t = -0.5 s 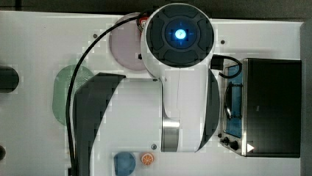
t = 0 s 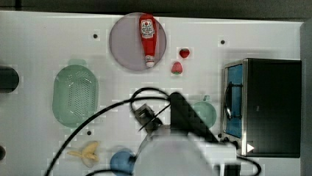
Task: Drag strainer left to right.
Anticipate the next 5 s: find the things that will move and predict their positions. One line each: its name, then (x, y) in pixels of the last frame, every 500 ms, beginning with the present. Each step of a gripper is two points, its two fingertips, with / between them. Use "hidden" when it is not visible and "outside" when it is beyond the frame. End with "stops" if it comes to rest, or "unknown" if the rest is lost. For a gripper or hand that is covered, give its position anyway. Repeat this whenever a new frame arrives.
green oval strainer: (76, 96) (76, 96) (76, 96) (76, 96) (76, 96) (75, 97) (76, 103) (88, 102) (109, 100) (132, 98) (148, 97)
gripper: (174, 148)/(149, 117) (99, 133)/(72, 111) (59, 140)/(45, 118) (54, 129)/(50, 106) (70, 121)/(70, 100) (78, 121)/(77, 101) (93, 122)/(94, 103) (104, 113)/(105, 94) (127, 117)/(128, 97) (148, 114)/(149, 94) (171, 114)/(172, 95)

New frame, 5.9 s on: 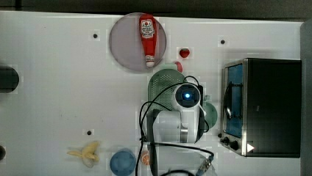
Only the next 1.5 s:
gripper: (180, 116)/(181, 97) (173, 112)/(166, 90) (175, 125)/(158, 95) (180, 158)/(159, 124)

